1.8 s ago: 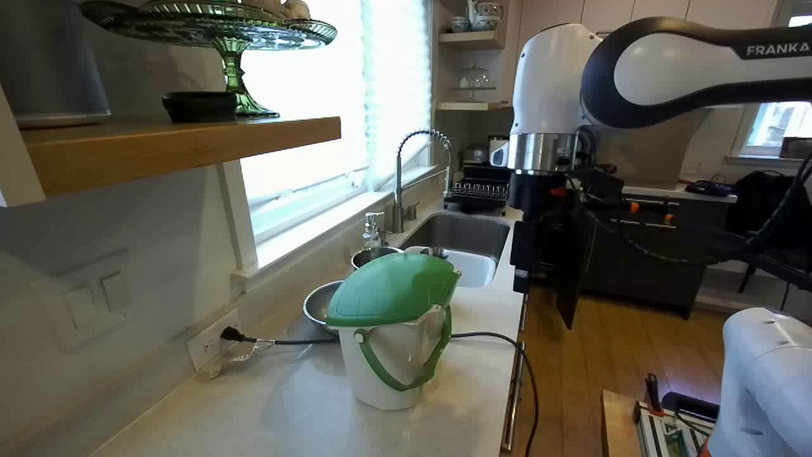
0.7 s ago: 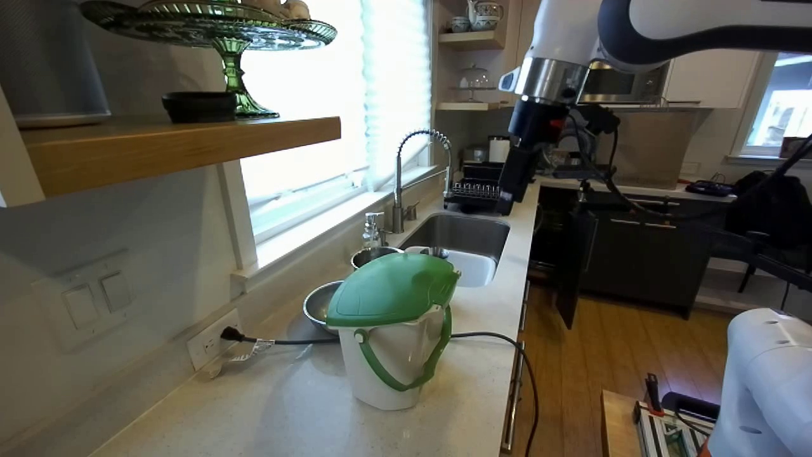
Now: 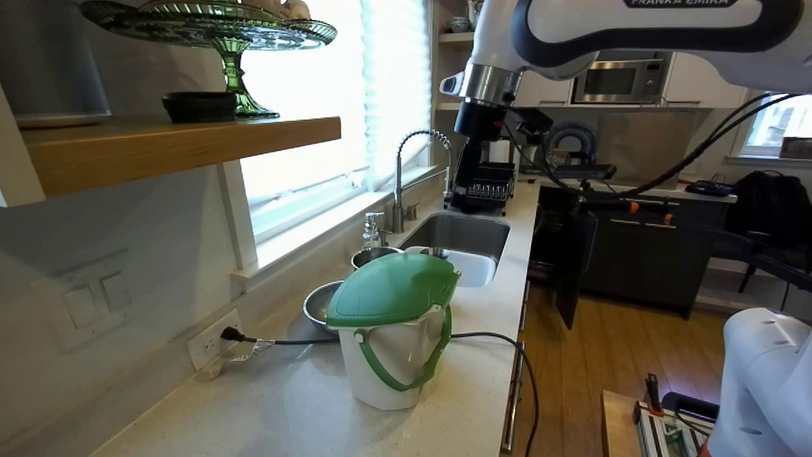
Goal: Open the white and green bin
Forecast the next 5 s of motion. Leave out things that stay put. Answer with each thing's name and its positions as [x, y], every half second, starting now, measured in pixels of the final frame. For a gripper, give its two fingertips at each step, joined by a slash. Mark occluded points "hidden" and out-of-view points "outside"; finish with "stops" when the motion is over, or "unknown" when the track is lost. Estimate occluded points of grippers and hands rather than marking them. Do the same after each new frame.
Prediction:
gripper: [460, 195]/[457, 207] [459, 192]/[457, 204] [420, 203]/[424, 215] [376, 225]/[385, 235] [350, 243]/[362, 252] [349, 247]/[360, 256] [351, 270]/[358, 277] [355, 277]/[354, 280] [363, 277]/[358, 274] [358, 276]/[351, 267] [365, 274]/[358, 271]

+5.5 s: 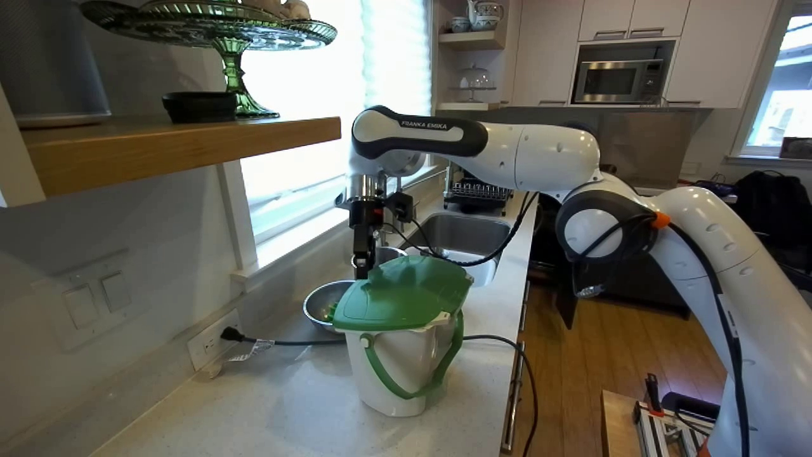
white bin with green lid: [401, 333] [405, 334] [407, 334] [408, 332] [409, 327] [411, 324] [413, 319] [415, 315] stops
gripper: [370, 283]/[364, 281] [371, 289]/[364, 282] [369, 282]/[361, 270] [368, 273]/[360, 258] [371, 258]/[366, 242] [376, 247]/[374, 230] [381, 231]/[382, 213] [390, 221]/[394, 201] [398, 212]/[406, 192] [405, 210]/[417, 194] [415, 205]/[432, 188]

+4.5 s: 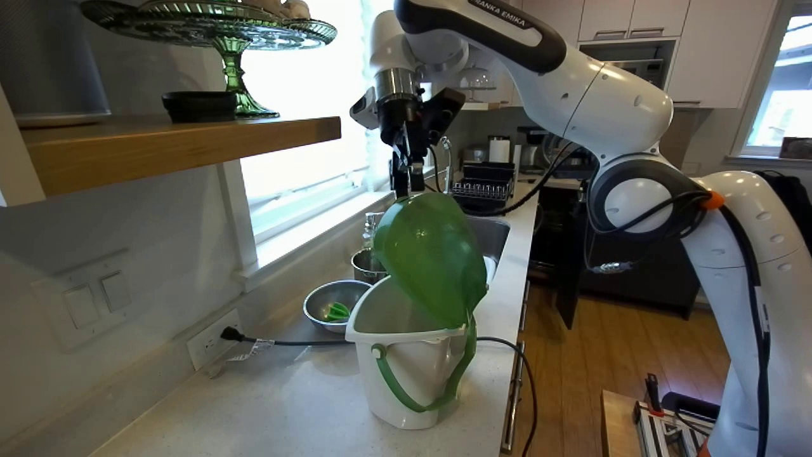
gripper: [405, 210]/[418, 194] [415, 205]/[433, 188] [432, 200]/[456, 183] [448, 199]/[477, 181] [454, 195]/[484, 180] [452, 174]/[477, 163] [439, 153]/[455, 151] [430, 120]/[437, 120] [447, 94]/[452, 97] [465, 88]/[473, 91] [472, 94]/[481, 101]

